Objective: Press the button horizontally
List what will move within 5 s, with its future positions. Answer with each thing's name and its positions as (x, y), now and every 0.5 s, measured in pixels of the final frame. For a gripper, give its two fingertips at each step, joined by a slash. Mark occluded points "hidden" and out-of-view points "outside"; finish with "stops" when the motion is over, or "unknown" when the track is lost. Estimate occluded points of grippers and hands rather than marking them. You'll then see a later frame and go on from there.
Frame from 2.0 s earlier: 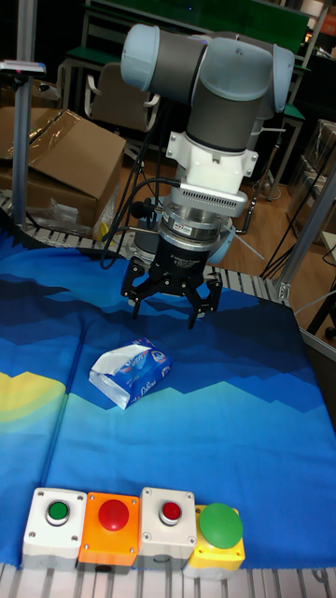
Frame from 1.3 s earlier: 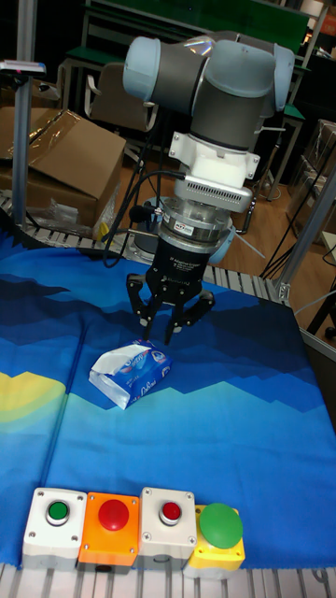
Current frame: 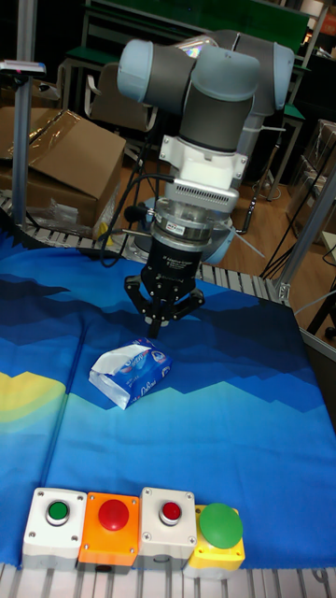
black two-finger gripper: (150, 337)/(154, 338) (150, 337)/(154, 338) (150, 335)/(154, 336) (150, 332)/(154, 333) (134, 334)/(138, 335) (83, 346)/(87, 346) (40, 354)/(45, 354) (27, 361)/(31, 361) (18, 365)/(23, 365) (17, 366)/(22, 367) (1, 380)/(4, 382)

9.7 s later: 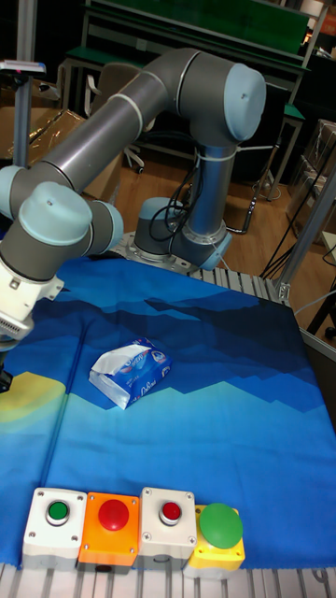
black two-finger gripper: outside outside (5, 394)/(9, 395) outside outside outside outside outside outside (77, 377)/(81, 378) (85, 376)/(89, 376)

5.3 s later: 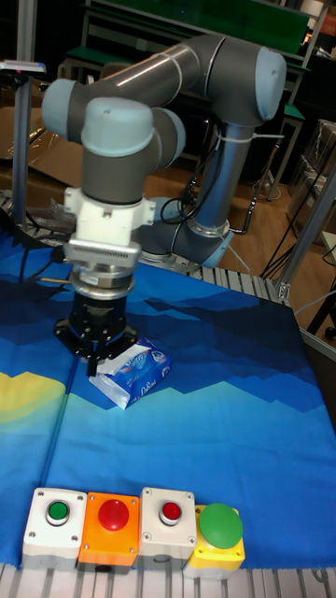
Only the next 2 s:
black two-finger gripper: (90, 375)/(94, 376) (122, 368)/(126, 369) (152, 371)/(156, 372) (164, 374)/(168, 375) (163, 374)/(167, 375)

